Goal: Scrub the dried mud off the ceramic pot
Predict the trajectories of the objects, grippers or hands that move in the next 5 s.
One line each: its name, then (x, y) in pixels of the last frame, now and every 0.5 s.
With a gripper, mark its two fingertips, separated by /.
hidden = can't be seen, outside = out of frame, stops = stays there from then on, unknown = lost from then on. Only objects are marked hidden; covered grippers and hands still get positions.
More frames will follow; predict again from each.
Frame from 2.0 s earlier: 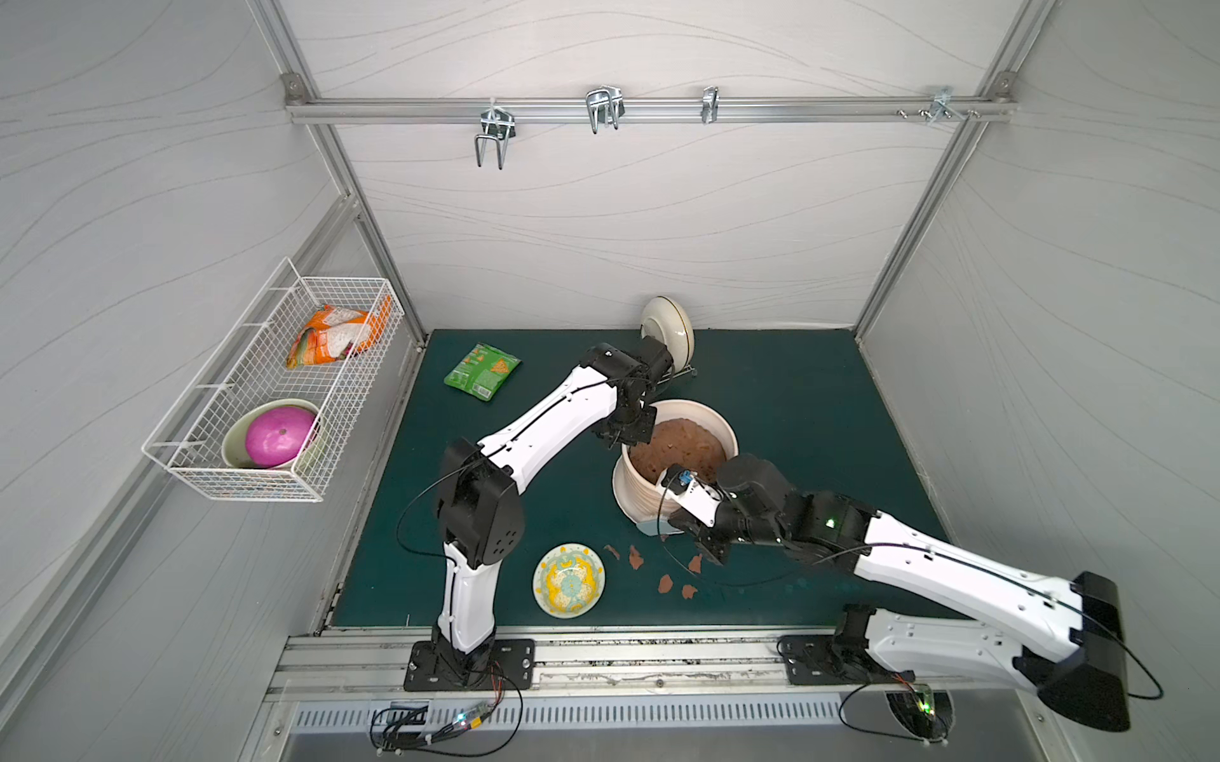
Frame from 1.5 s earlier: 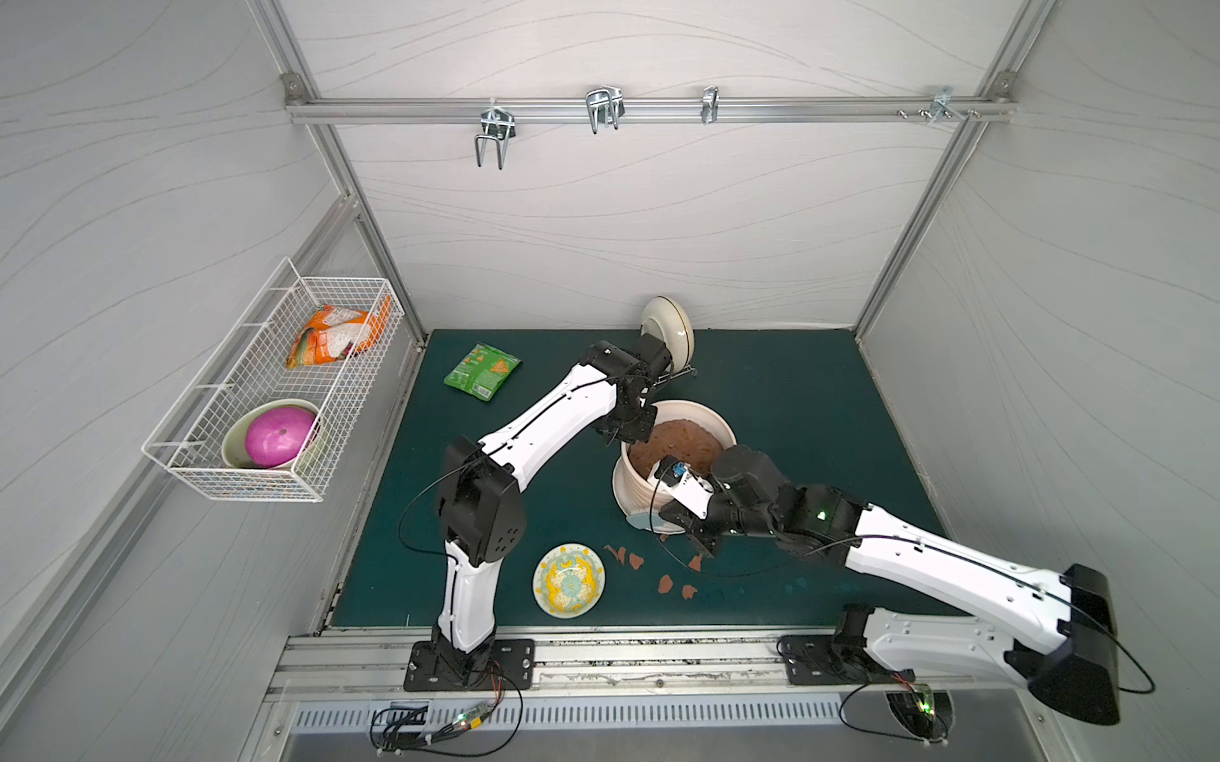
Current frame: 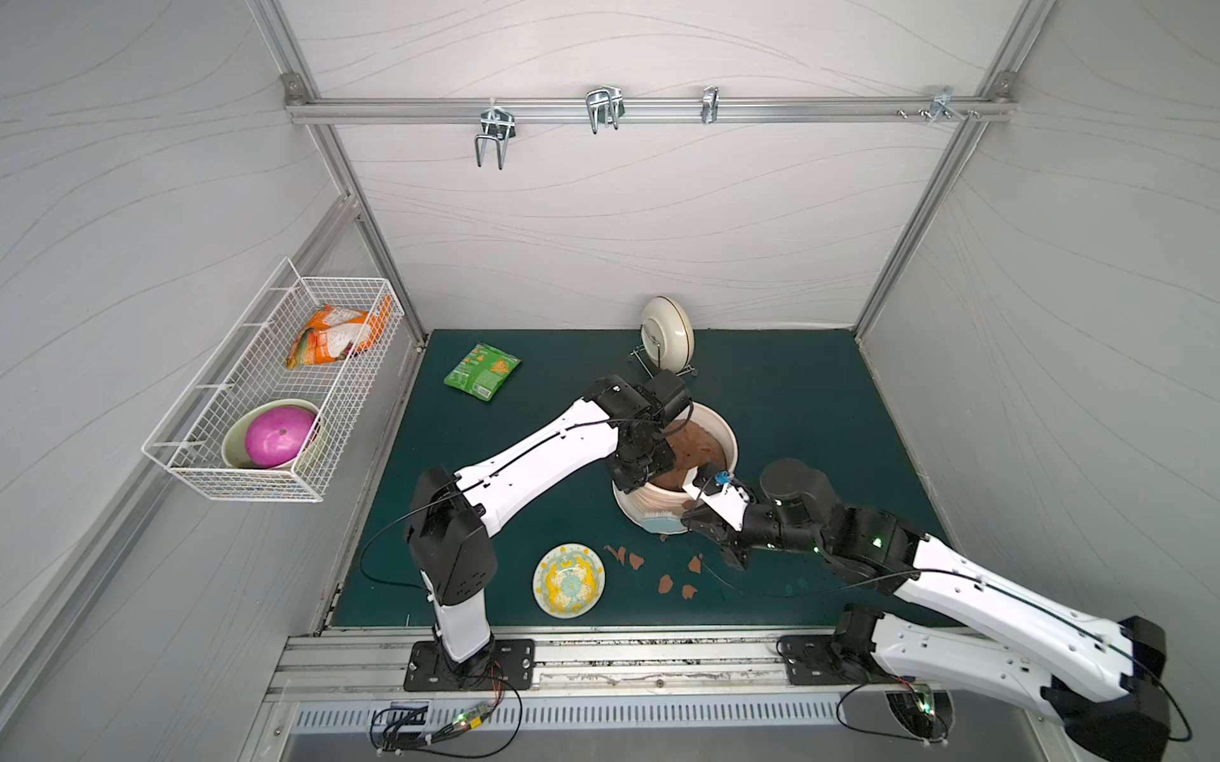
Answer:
left gripper: (627, 488)/(644, 478) (624, 486)/(641, 477) (618, 478)/(637, 470) (616, 471)/(635, 465) (616, 467)/(635, 463) (618, 461)/(635, 457) (619, 456)/(637, 455) (620, 452)/(639, 453) (620, 448)/(639, 450) (618, 442)/(635, 444) (620, 434)/(639, 438)

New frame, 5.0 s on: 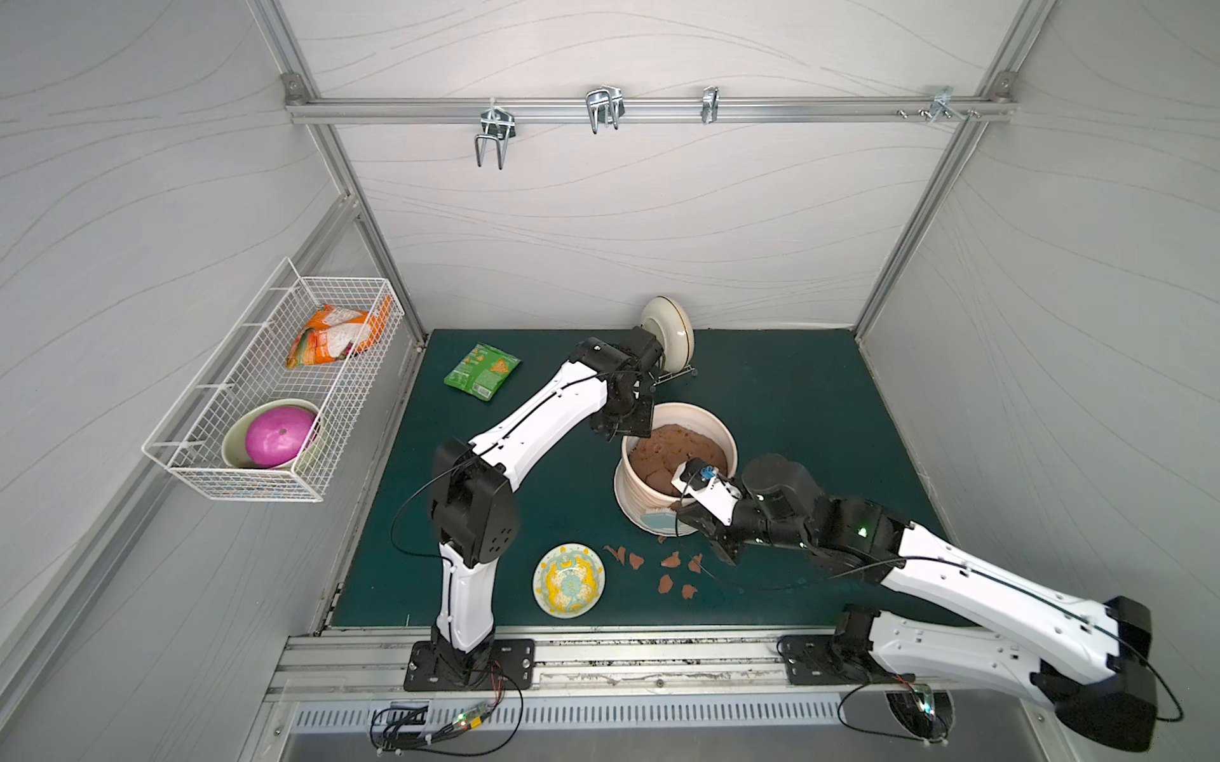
light blue scrub brush: (679, 524) (677, 522) (676, 520) (675, 518) (668, 516) (662, 514) (656, 512) (663, 531) (677, 537) (673, 530) (670, 525)
left gripper: (620, 434)/(639, 438) (621, 452)/(639, 451) (622, 470)/(640, 465) (623, 488)/(640, 478) (621, 483)/(639, 474) (618, 478)/(637, 471) (616, 472)/(635, 467) (618, 467)/(637, 465) (618, 463)/(637, 463) stops

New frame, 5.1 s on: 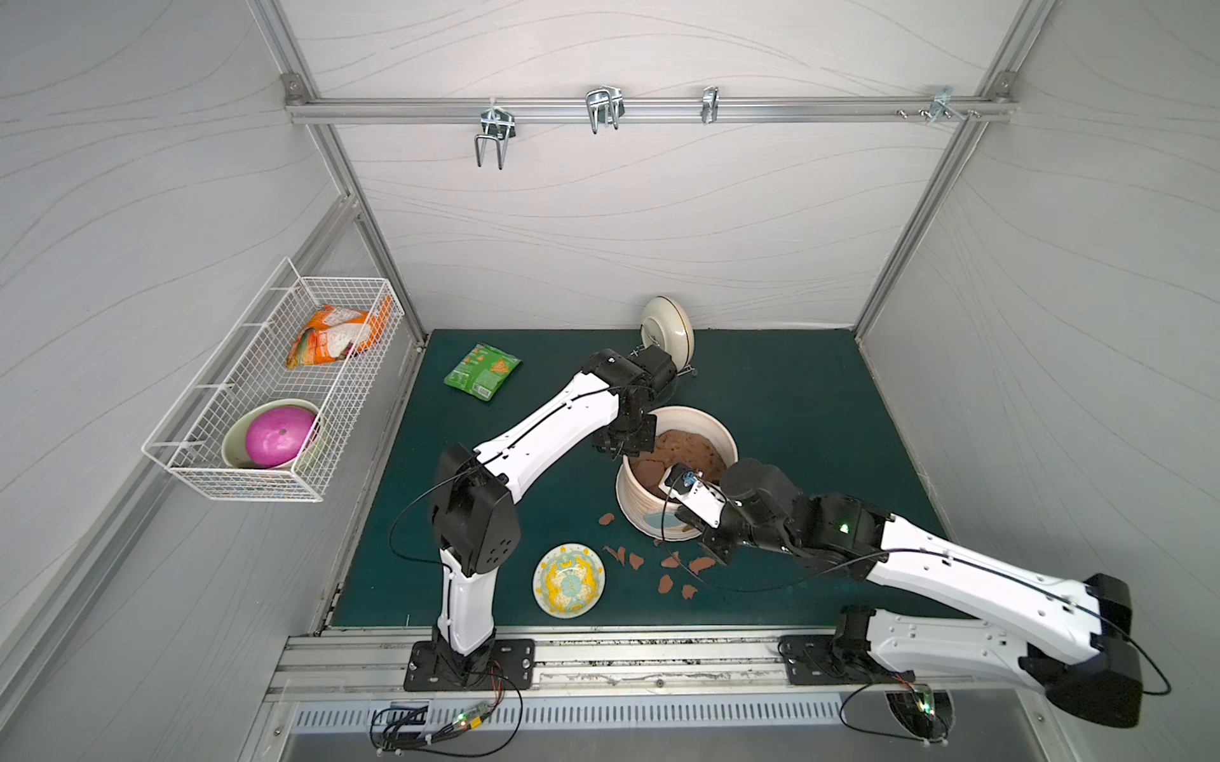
light blue scrub brush: (669, 524) (671, 525) (673, 525) (675, 526) (678, 527) (680, 528) (696, 528) (679, 524) stops
left gripper: (620, 453)/(639, 455) (620, 451)/(639, 453) (620, 449)/(639, 451) (620, 448)/(639, 449) (620, 447)/(639, 449) (621, 446)/(639, 448) (621, 444)/(640, 446) (623, 442)/(642, 446) (618, 470)/(637, 467) (625, 485)/(643, 476) (626, 491)/(644, 480)

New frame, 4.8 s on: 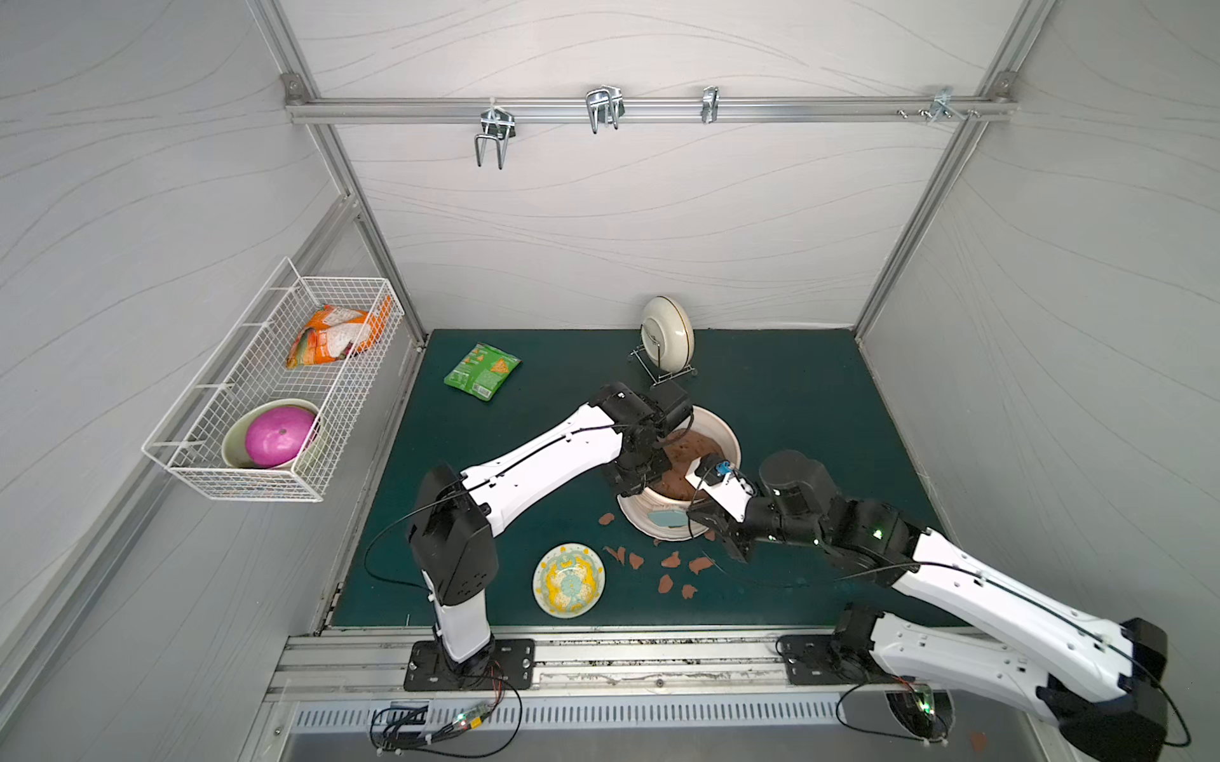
light blue scrub brush: (686, 520) (669, 526) (665, 537) (677, 545) (681, 528) (675, 531) (675, 522) (673, 521) (671, 519) (673, 522) (691, 538)
left gripper: (629, 493)/(646, 482) (621, 488)/(640, 478) (620, 484)/(639, 476) (620, 482)/(639, 474) (618, 476)/(637, 471) (618, 471)/(637, 467) (620, 467)/(639, 465) (620, 463)/(639, 462) (620, 460)/(639, 459) (619, 456)/(638, 456) (618, 448)/(636, 451)
right gripper: (690, 524)/(694, 514) (675, 531)/(679, 522) (673, 547)/(679, 537) (684, 556)/(690, 547) (684, 531)/(688, 522) (677, 535)/(679, 526) (681, 526)/(684, 516) (677, 524)/(681, 514) (674, 522)/(678, 512) (675, 524)/(679, 514) (695, 542)/(698, 532)

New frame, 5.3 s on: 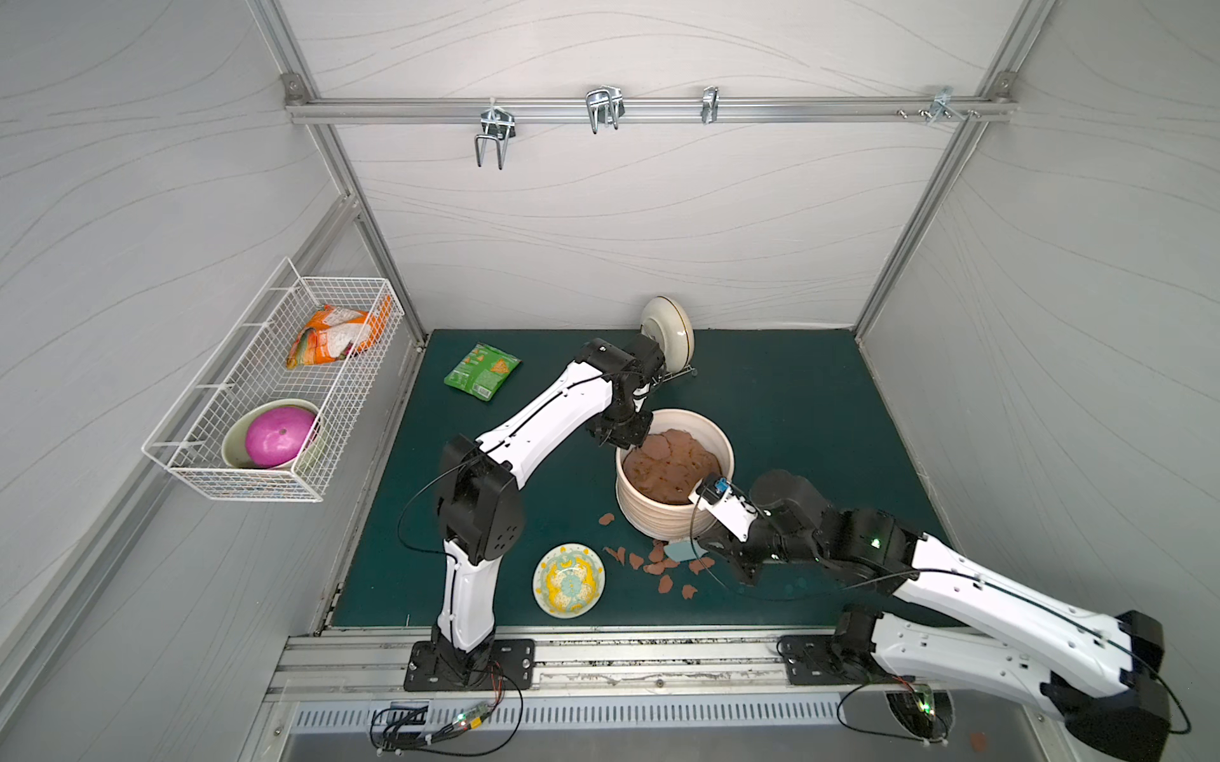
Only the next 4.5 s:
light blue scrub brush: (701, 549) (742, 521) (774, 490) (766, 472) (760, 461) (759, 464) (751, 474) stops
left gripper: (618, 444)/(635, 448) (620, 439)/(636, 443) (621, 436)/(637, 440) (620, 425)/(637, 432) (608, 409)/(610, 439) (599, 403)/(595, 439) (581, 406)/(580, 442) (559, 417)/(559, 450) (538, 431)/(538, 460) (533, 443)/(533, 472)
right gripper: (707, 552)/(709, 543) (745, 526)/(747, 515) (774, 496)/(776, 484) (770, 476)/(772, 467) (762, 465)/(764, 456) (758, 466)/(759, 456) (775, 473)/(774, 453) (783, 465)/(785, 439) (784, 450)/(789, 423) (785, 451)/(788, 425)

